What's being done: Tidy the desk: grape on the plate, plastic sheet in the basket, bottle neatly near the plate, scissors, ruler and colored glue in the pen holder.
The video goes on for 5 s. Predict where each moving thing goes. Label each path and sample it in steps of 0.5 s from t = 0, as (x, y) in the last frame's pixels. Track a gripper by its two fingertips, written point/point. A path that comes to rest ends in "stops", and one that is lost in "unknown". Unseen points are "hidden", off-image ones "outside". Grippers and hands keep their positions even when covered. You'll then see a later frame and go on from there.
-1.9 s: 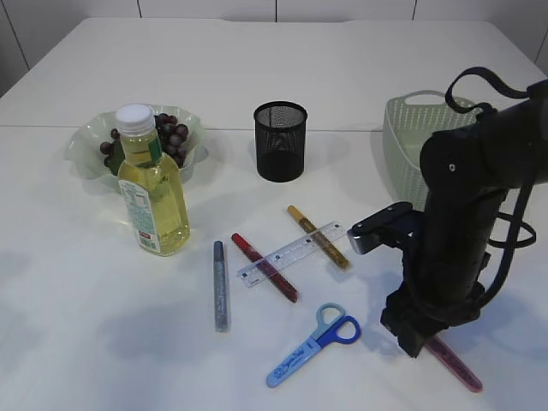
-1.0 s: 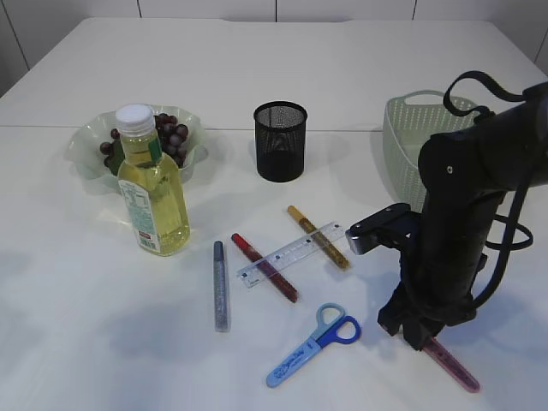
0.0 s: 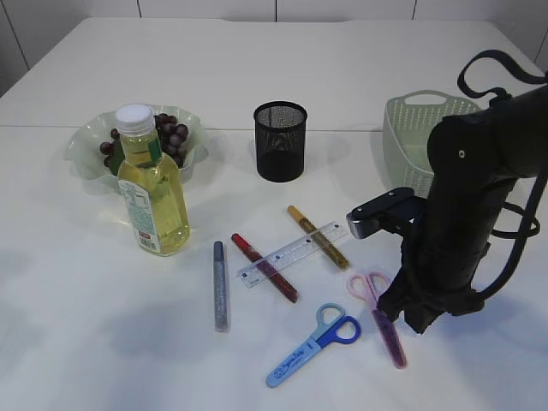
pink scissors: (379, 315) (379, 315) (379, 315) (379, 315) (380, 315) (381, 315) (381, 311) (374, 277) (348, 170) (314, 86) (290, 61)
robot's right gripper: (414, 327)/(421, 321) (385, 325)/(401, 319) (361, 302)/(390, 302) (368, 297)/(397, 294) (361, 320)/(391, 317) (364, 318)/(391, 316) (371, 318)/(386, 317) (368, 289)/(383, 287) (343, 199)/(358, 199) (307, 72)/(318, 77) (283, 52)/(293, 53)

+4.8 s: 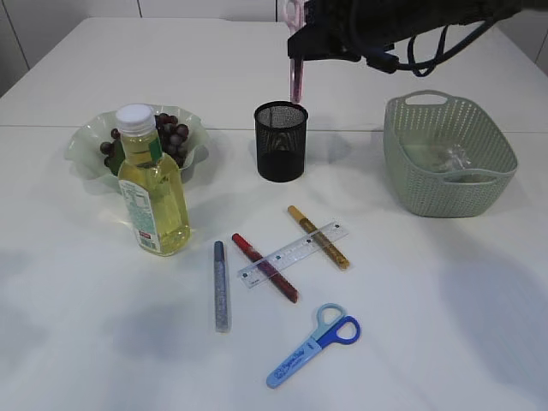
pink scissors: (295, 48) (284, 75) (277, 103) (286, 134) stops
robot's right gripper: (291, 50)/(301, 53) (274, 65)/(283, 64) (267, 87)/(283, 82) (289, 76)/(312, 78) (352, 58)/(383, 63) (345, 160)/(385, 158) (298, 292)/(346, 301) (284, 310)/(319, 341) (304, 321)/(337, 353) (308, 310)/(338, 341) (304, 321)/(333, 354)

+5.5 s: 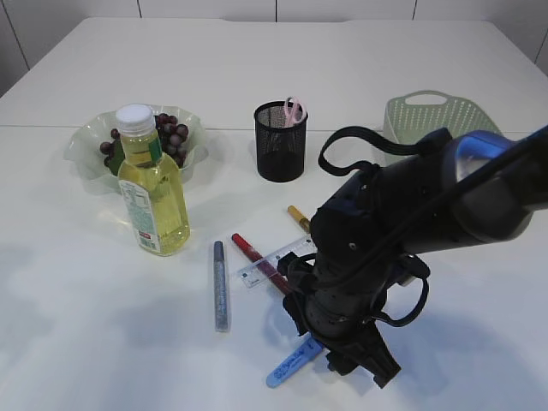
blue scissors: (316, 343) (316, 345) (320, 352) (325, 359) (326, 353) (328, 340) (350, 299) (364, 217) (340, 118) (316, 34) (292, 45)
robot's right gripper: (306, 332)/(334, 364) (304, 334)/(332, 366) (311, 344)/(332, 368) (320, 354)/(334, 370) (319, 357)/(334, 371) (320, 339)/(337, 352) (337, 305)/(356, 312) (359, 230)/(376, 234) (337, 97)/(353, 99) (314, 26)/(329, 28) (288, 41)/(301, 41)

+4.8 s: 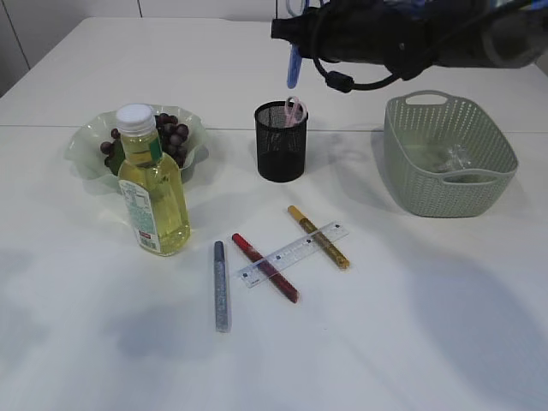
blue scissors: (298, 35) (281, 68) (274, 133) stops
robot's right gripper: (296, 34)/(309, 36) (279, 60)/(291, 60) (269, 74)/(290, 71) (279, 65)/(302, 62) (334, 42)/(361, 32) (304, 139)/(325, 122) (263, 221)/(267, 195) (312, 233)/(303, 207) (311, 240)/(299, 211) (300, 254)/(284, 227) (293, 254)/(278, 221)

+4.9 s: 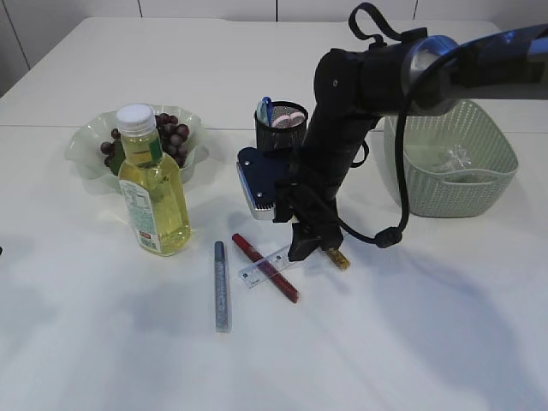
clear plastic ruler: (292, 254) (292, 254) (292, 254) (292, 254) (292, 254) (297, 251) (297, 224) (297, 169) (299, 88) (297, 43) (290, 36)
gold glitter glue pen: (319, 237) (319, 237) (319, 237) (319, 237) (319, 237) (318, 237) (315, 238) (310, 241) stops
robot's right gripper: (295, 256)/(279, 224) (294, 265)/(278, 233) (300, 266)/(284, 235) (303, 271)/(287, 240) (303, 271)/(289, 244) (303, 266)/(294, 249) (298, 255)/(290, 239) (300, 182)/(297, 164) (281, 100)/(286, 84) (283, 35)/(295, 28) (276, 28)/(288, 23)

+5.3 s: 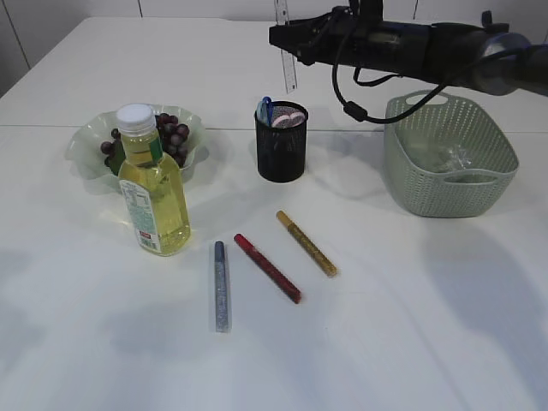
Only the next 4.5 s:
clear plastic ruler: (285, 39) (282, 54) (283, 91) (292, 125) (295, 125) (295, 125) (295, 125) hidden hidden hidden
robot's right gripper: (272, 36)/(284, 30) (270, 69)/(281, 64) (269, 72)/(281, 66) (271, 73)/(285, 71) (303, 58)/(321, 59) (349, 53)/(369, 57) (322, 110)/(343, 107) (302, 189)/(323, 181) (301, 233)/(321, 224) (292, 233)/(310, 225)

